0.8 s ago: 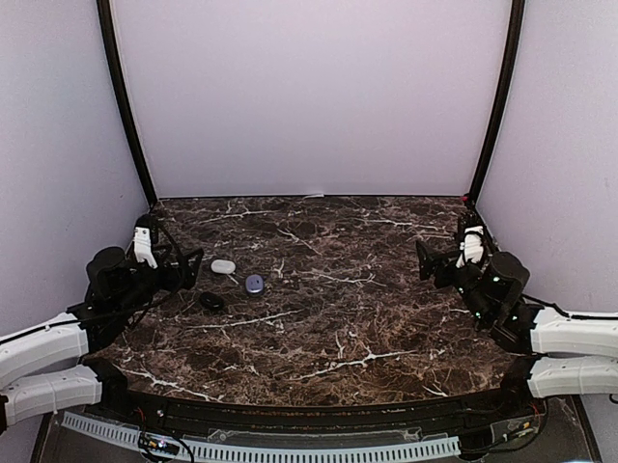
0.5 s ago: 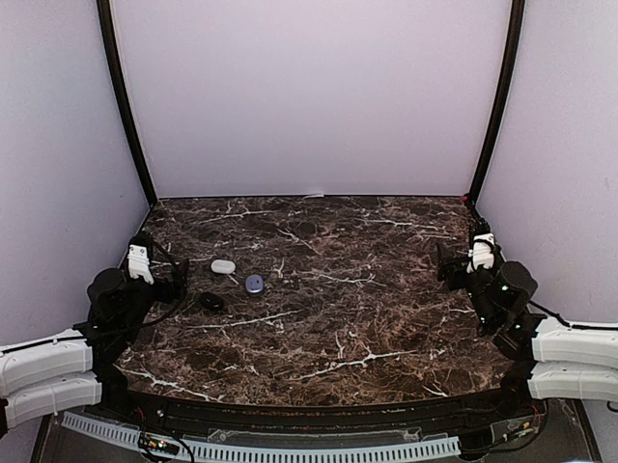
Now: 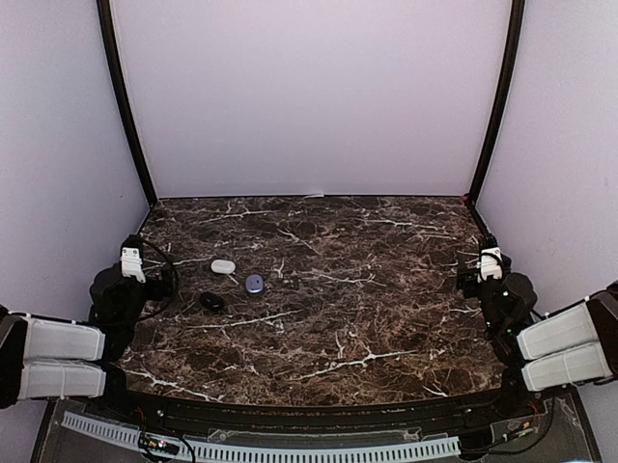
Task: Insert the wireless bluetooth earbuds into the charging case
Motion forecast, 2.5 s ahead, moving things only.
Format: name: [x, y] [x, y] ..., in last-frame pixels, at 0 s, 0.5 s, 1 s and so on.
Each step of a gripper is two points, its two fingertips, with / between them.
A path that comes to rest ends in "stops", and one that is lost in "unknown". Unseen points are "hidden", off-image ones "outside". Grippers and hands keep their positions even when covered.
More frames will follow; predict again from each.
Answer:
robot's left gripper: [136, 259]/[171, 262] [147, 247]/[180, 252] [144, 243]/[176, 247] stops
robot's right gripper: [458, 255]/[489, 248] [465, 242]/[493, 236] [453, 245]/[486, 240] [457, 240]/[490, 238] stops

